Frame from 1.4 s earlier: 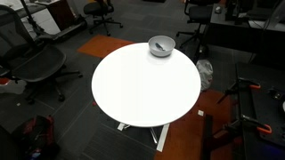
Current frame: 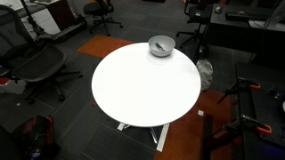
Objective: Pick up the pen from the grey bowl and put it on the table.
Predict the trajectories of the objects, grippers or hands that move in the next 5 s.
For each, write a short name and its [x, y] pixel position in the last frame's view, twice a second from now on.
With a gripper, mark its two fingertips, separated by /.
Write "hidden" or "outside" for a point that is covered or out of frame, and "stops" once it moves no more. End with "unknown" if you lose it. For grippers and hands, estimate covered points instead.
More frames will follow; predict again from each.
gripper: [197, 14]/[195, 21] [185, 19]/[178, 25] [178, 24]/[170, 30] [174, 30]/[165, 36] [168, 35]/[158, 40] [165, 38]/[155, 43] [164, 41]/[153, 45] [165, 43]/[154, 47] [165, 45]/[156, 48] [163, 48]/[160, 49] [161, 47]/[159, 48]

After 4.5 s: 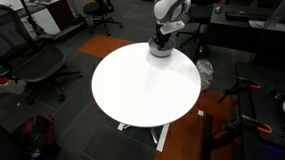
teal pen: [160, 47] [159, 46] [158, 40] [158, 40] [159, 52] [155, 68] [147, 80] [144, 86] [140, 91] [138, 95] [137, 98]
gripper: [163, 48]/[160, 49] [161, 47]/[159, 48] [158, 40]/[155, 41] [156, 38]/[154, 40] [156, 51]/[154, 53] [152, 68]/[151, 70] [144, 80]/[144, 83] [138, 88]/[137, 91] [134, 88]/[133, 96] [128, 79]/[125, 94] [127, 68]/[123, 84]

